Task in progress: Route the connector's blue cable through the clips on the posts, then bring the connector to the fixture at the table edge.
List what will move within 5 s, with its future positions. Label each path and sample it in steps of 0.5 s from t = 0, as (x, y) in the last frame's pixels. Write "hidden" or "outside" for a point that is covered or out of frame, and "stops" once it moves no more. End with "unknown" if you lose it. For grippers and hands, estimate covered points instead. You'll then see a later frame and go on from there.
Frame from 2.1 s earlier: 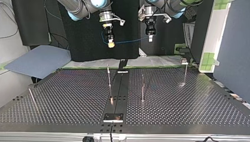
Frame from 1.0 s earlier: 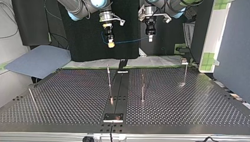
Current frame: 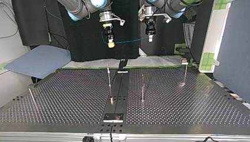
blue cable with connector: (132, 41) (132, 41) (133, 40) (134, 37) (133, 36) (132, 35) (134, 38) (133, 49) (131, 59) (130, 65) (130, 69)
robot's left gripper: (151, 41) (151, 41) (151, 42) (151, 42) (145, 41) (144, 36) (144, 39) (151, 48) (156, 59) (160, 70) (170, 78)
robot's right gripper: (112, 45) (112, 45) (113, 43) (113, 40) (113, 40) (113, 40) (117, 45) (114, 54) (109, 63) (103, 68) (103, 73)

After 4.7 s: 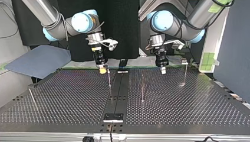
blue cable with connector: (130, 68) (130, 70) (129, 72) (129, 74) (129, 75) (127, 76) (126, 79) (125, 81) stops
robot's left gripper: (163, 73) (169, 80) (165, 79) (163, 82) (162, 84) (160, 88) (160, 90) (160, 93) (162, 98) stops
robot's right gripper: (104, 70) (102, 74) (99, 75) (100, 75) (101, 76) (96, 79) (92, 82) (91, 85) (92, 89) (91, 92) (91, 91)

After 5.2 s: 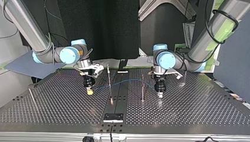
robot's left gripper: (160, 96) (161, 93) (157, 91) (159, 82) (153, 74) (150, 73) (153, 74) (152, 73) (149, 71) stops

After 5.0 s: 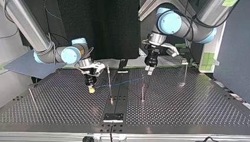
robot's left gripper: (149, 72) (139, 73) (128, 72) (118, 68) (116, 72) (125, 75) (132, 77) (138, 78) (135, 77) (138, 78) (139, 79)

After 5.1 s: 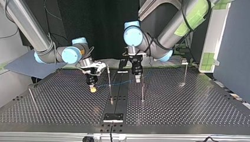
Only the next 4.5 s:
blue cable with connector: (126, 82) (126, 82) (126, 82) (126, 82) (127, 82) (126, 79) (126, 76) (125, 71) (125, 67) (126, 62)
robot's left gripper: (138, 79) (138, 81) (137, 83) (137, 83) (136, 84) (134, 82) (134, 78) (130, 73) (127, 66) (127, 64)
robot's right gripper: (95, 88) (95, 88) (95, 88) (96, 88) (96, 88) (96, 87) (95, 82) (95, 76) (94, 72) (95, 66)

